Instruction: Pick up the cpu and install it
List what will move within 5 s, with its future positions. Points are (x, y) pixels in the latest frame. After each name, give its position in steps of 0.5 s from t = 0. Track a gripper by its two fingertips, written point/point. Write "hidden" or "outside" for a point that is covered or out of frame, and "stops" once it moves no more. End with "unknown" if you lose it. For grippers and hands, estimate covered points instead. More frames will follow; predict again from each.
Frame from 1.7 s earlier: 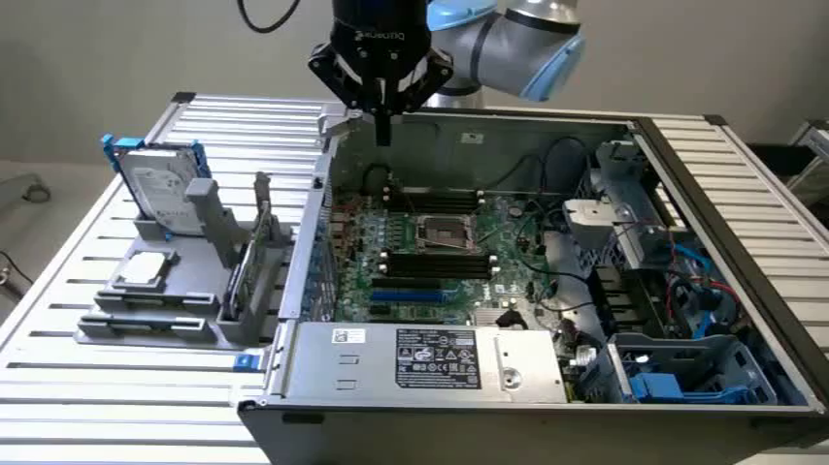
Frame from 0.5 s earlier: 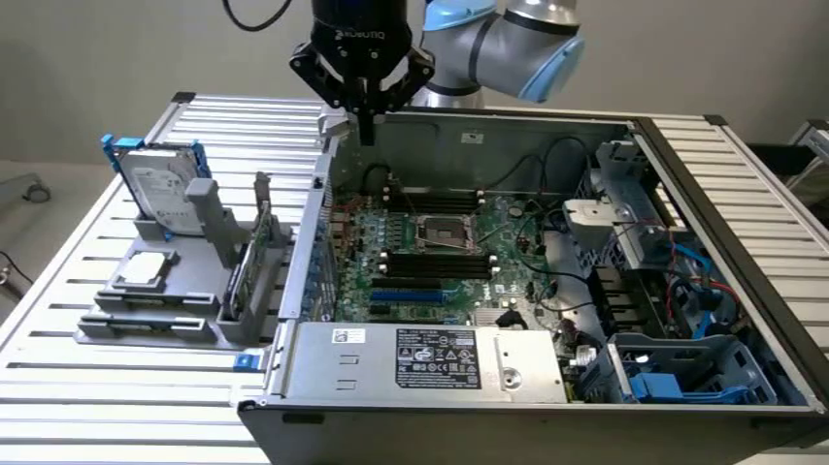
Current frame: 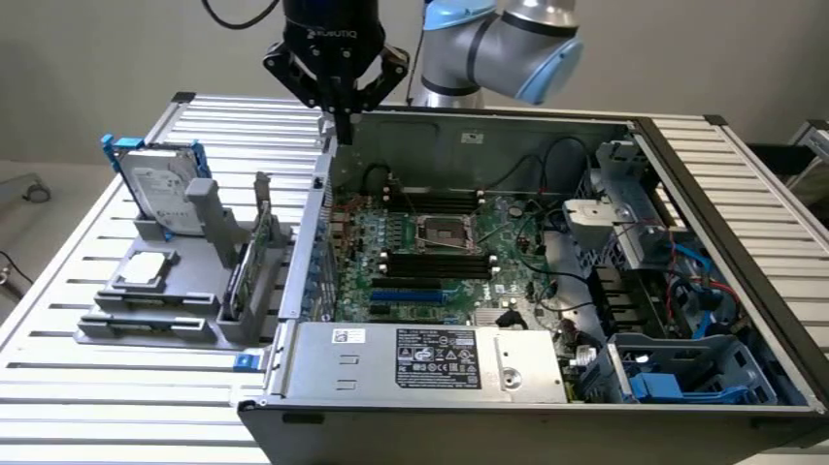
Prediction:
gripper: (348, 142)/(348, 142) (326, 142)/(325, 142) (303, 142)/(303, 142) (282, 143)/(281, 143) (262, 145)/(262, 145) (243, 147)/(242, 147) (224, 149)/(223, 149) (205, 151)/(204, 151) (186, 154)/(185, 154) (167, 158)/(167, 158) (149, 162)/(148, 162)

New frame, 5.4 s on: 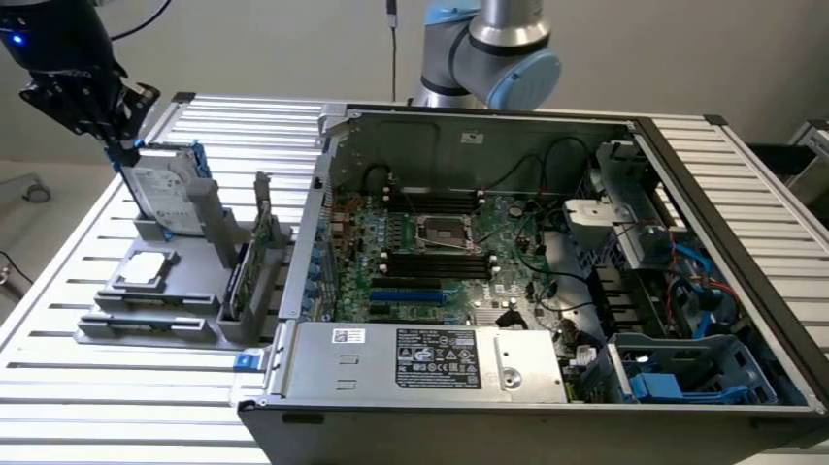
gripper: (134, 165)/(133, 165) (122, 168)/(121, 168) (116, 172)/(116, 172) (117, 173)/(116, 173) (117, 173)/(116, 173) (117, 173)/(116, 173) (122, 174)/(112, 173) (129, 174)/(104, 172) (135, 180)/(96, 177) (135, 188)/(96, 186) (138, 195)/(99, 193)

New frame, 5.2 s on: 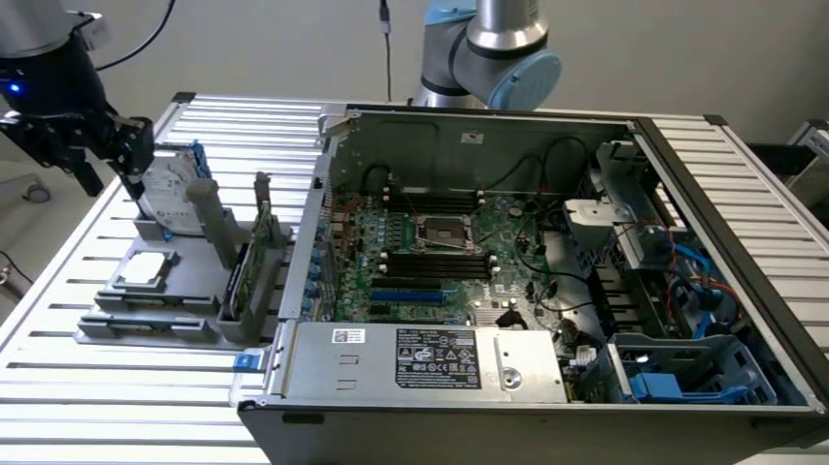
gripper: (139, 197)/(100, 195) (142, 204)/(103, 202) (144, 210)/(106, 209) (146, 217)/(108, 215) (148, 224)/(111, 222) (150, 230)/(113, 229) (152, 236)/(115, 235) (154, 242)/(118, 241) (156, 247)/(119, 247) (160, 253)/(118, 252) (162, 259)/(120, 258)

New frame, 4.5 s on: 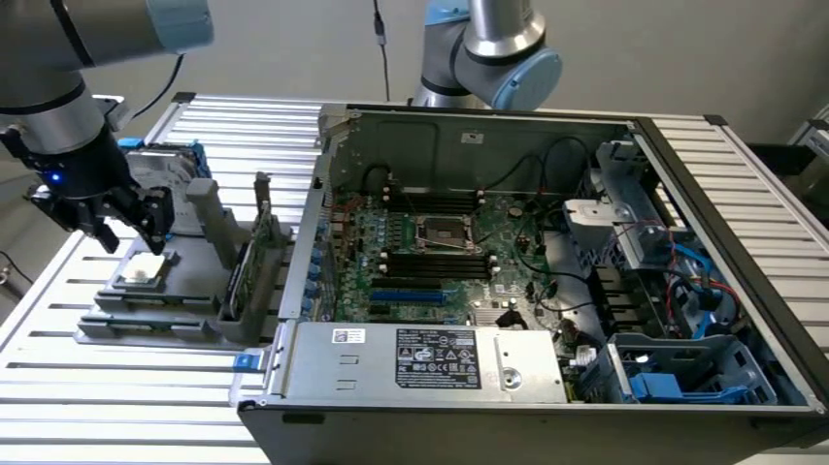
gripper: (160, 253)/(118, 252) (162, 259)/(120, 258) (163, 261)/(122, 261) (165, 266)/(124, 265) (166, 268)/(125, 267) stops

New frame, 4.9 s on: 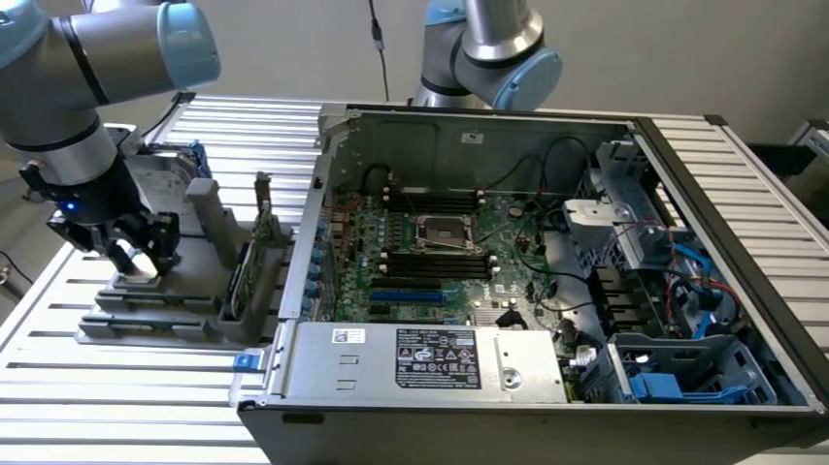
square silver CPU: (143, 267) (140, 260) (136, 252) (129, 240) (122, 227) (115, 212) (116, 196) (121, 180) (134, 163) (149, 149) (164, 138)
gripper: (165, 272)/(131, 271) (162, 267)/(127, 266) (156, 258)/(121, 256) (149, 246)/(112, 244) (143, 233)/(105, 231) (138, 218)/(99, 217) (139, 203)/(99, 201) (146, 187)/(105, 185) (160, 171)/(117, 169) (174, 155)/(130, 152) (191, 146)/(147, 143)

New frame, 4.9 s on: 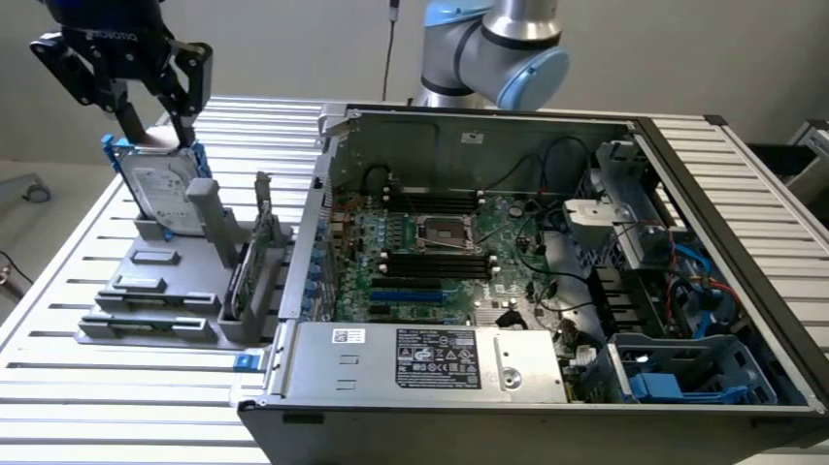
square silver CPU: (161, 138) (179, 136) (199, 134) (221, 133) (243, 132) (266, 132) (289, 132) (312, 132) (335, 133) (359, 134) (380, 136)
gripper: (188, 147)/(143, 144) (207, 142)/(161, 139) (227, 140)/(182, 136) (248, 138)/(203, 135) (269, 138)/(224, 134) (292, 139)/(247, 135) (314, 139)/(269, 135) (336, 139)/(292, 135) (360, 141)/(316, 137) (382, 142)/(340, 139) (403, 143)/(362, 139)

